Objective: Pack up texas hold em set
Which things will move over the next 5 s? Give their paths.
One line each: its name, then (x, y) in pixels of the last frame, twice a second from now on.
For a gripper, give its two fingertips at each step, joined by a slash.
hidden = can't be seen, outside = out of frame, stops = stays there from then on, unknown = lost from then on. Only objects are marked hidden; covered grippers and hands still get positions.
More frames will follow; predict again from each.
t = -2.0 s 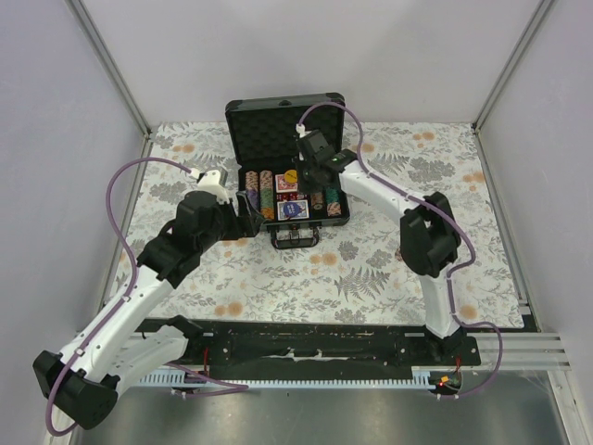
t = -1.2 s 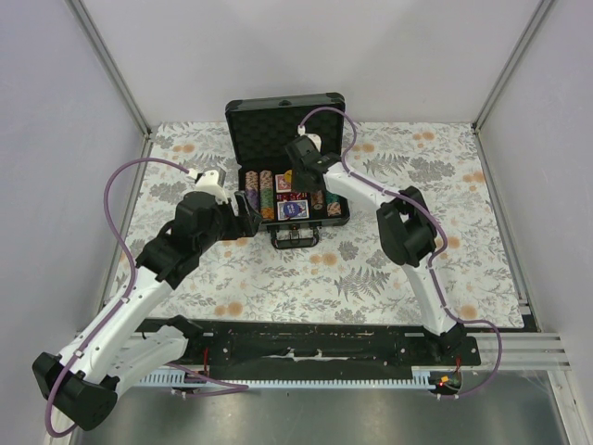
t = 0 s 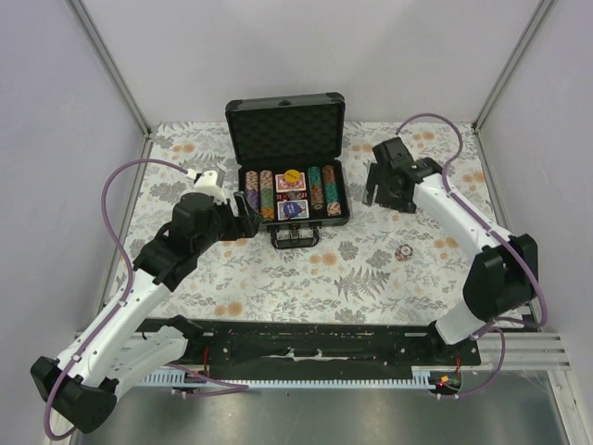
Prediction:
brown poker chip: (405, 250) (405, 250) (405, 250) (405, 250) (404, 250) (403, 250) (402, 250) (399, 248) (393, 240) (373, 237) (358, 237)
robot's left gripper: (236, 217)/(261, 216) (239, 218)/(264, 217) (239, 217)/(264, 216) (240, 218)/(264, 217) (240, 218)/(264, 217) (240, 218)/(264, 217) (240, 218)/(264, 217) (244, 219)/(268, 217) (266, 225)/(287, 222) (317, 236)/(335, 237) (335, 237)/(350, 239)
robot's right gripper: (370, 204)/(398, 210) (394, 236)/(424, 245) (392, 245)/(418, 256) (392, 249)/(413, 258) (393, 249)/(411, 258) (392, 251)/(410, 258) (393, 252)/(406, 257) (390, 250)/(402, 256) (384, 237)/(396, 244) (359, 234)/(369, 243) (350, 235)/(360, 245)

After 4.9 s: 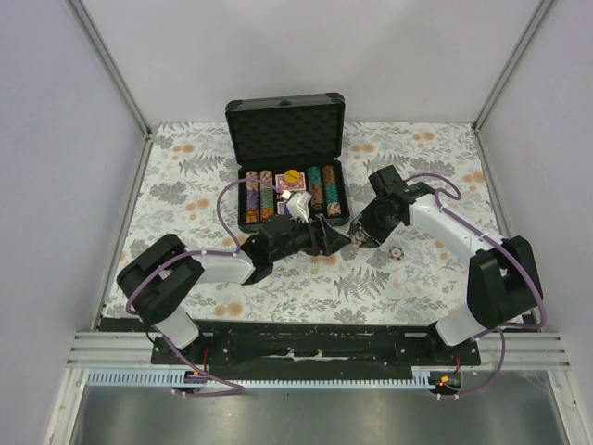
brown poker chip: (358, 237) (358, 237) (354, 236) (353, 236) (350, 236) (346, 236) hidden hidden (322, 195) hidden hidden
robot's left gripper: (334, 237)/(350, 239) (341, 241)/(356, 243) (345, 237)/(359, 237) (346, 239)/(353, 238) (348, 235)/(352, 234) (339, 240)/(344, 240) (320, 209)/(326, 211) (311, 191)/(314, 196) (317, 206)/(318, 211) stops
robot's right gripper: (350, 234)/(360, 244) (348, 236)/(357, 247) (343, 236)/(352, 247) (341, 235)/(350, 246) (340, 231)/(349, 242) (338, 218)/(356, 237) (374, 220)/(392, 240) (385, 222)/(406, 241) (386, 230)/(407, 248) (382, 230)/(402, 248) (381, 232)/(400, 249)

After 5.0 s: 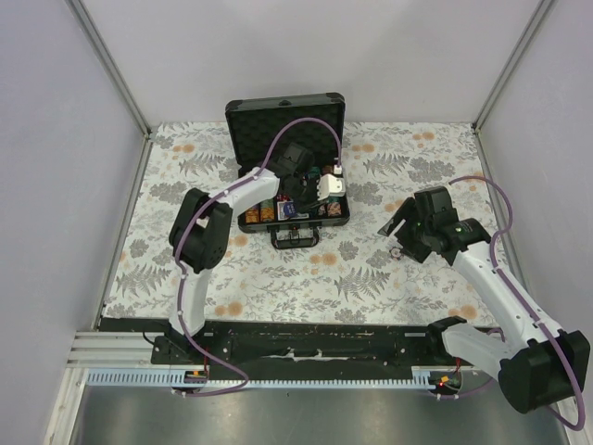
robot's left gripper: (318, 208)/(318, 213) (317, 209)/(317, 214) (316, 208)/(317, 216) (315, 208)/(316, 216) (312, 207)/(315, 215) (310, 206)/(314, 213) (308, 204)/(313, 211) (302, 197)/(314, 211) (303, 193)/(317, 213) (305, 183)/(320, 205) (299, 170)/(320, 190)
robot's right gripper: (381, 232)/(400, 249) (379, 233)/(399, 251) (378, 235)/(397, 252) (377, 235)/(396, 253) (377, 240)/(395, 257) (376, 240)/(394, 257) (376, 240)/(394, 258) (376, 240)/(394, 258) (376, 240)/(395, 258) (381, 244)/(402, 260) (387, 246)/(411, 259)

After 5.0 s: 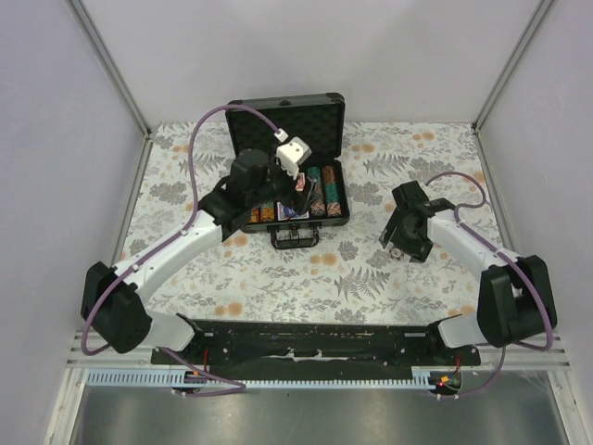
brown poker chip: (396, 252) (396, 252) (396, 252) (396, 252) (395, 250) (392, 245) (385, 240) (381, 241) (376, 242) (372, 243) hidden
robot's left gripper: (298, 174)/(320, 193) (278, 173)/(303, 182) (263, 165)/(290, 172) (260, 168)/(288, 174) (289, 197)/(311, 202) (339, 233)/(357, 237) (366, 245)/(378, 245) (378, 242)/(384, 242) (380, 242)/(380, 242) (361, 242)/(361, 242) (312, 203)/(312, 203)
robot's right gripper: (386, 247)/(410, 259) (389, 247)/(408, 257) (388, 247)/(405, 256) (391, 250)/(402, 257) (390, 252)/(401, 258) (386, 241)/(397, 249) (380, 234)/(389, 243) (376, 235)/(385, 246) (376, 234)/(386, 246) (389, 220)/(410, 239) (398, 224)/(420, 243)

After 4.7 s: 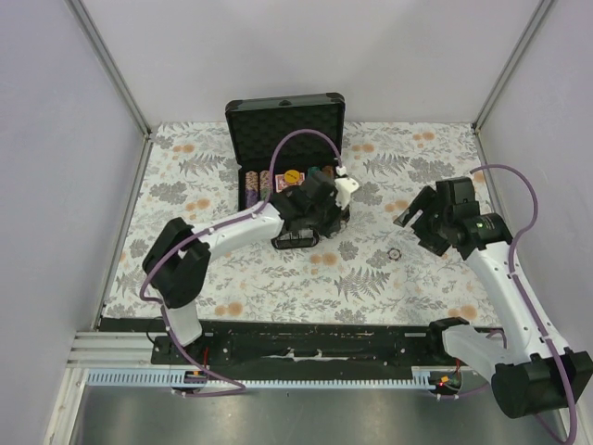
robot's left gripper: (338, 227)/(338, 227) (312, 202)/(312, 202) (314, 213)/(314, 213) (315, 212)/(315, 212) (314, 211)/(314, 212) (311, 207)/(314, 212) (308, 186)/(312, 193) (296, 176)/(306, 183) (272, 161)/(298, 172) (258, 158)/(290, 165) (298, 195)/(324, 203)
robot's right gripper: (396, 222)/(419, 241) (398, 225)/(421, 244) (397, 229)/(420, 248) (396, 230)/(419, 249) (395, 231)/(417, 251) (394, 233)/(416, 252) (387, 241)/(408, 257) (384, 250)/(404, 264) (386, 248)/(401, 259) (390, 251)/(401, 259) (389, 245)/(400, 252)

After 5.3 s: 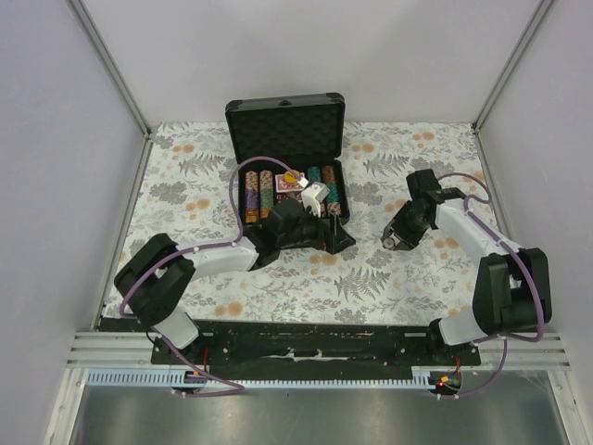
brown poker chip: (388, 243) (381, 239) hidden hidden hidden hidden hidden hidden hidden hidden (319, 212)
robot's left gripper: (335, 231)/(354, 240) (359, 242)/(371, 243) (375, 237)/(381, 238) (377, 240)/(377, 240) (352, 237)/(352, 237) (321, 214)/(321, 214) (318, 214)/(318, 214) (318, 215)/(318, 215) (315, 212)/(316, 215) (311, 187)/(314, 196) (238, 124)/(267, 131)
robot's right gripper: (384, 239)/(393, 247) (376, 233)/(384, 242) (373, 232)/(381, 242) (374, 231)/(382, 241) (384, 225)/(400, 241) (386, 227)/(402, 243) (385, 231)/(401, 247) (382, 231)/(398, 246) (380, 231)/(395, 246) (379, 229)/(395, 245) (375, 196)/(390, 211)

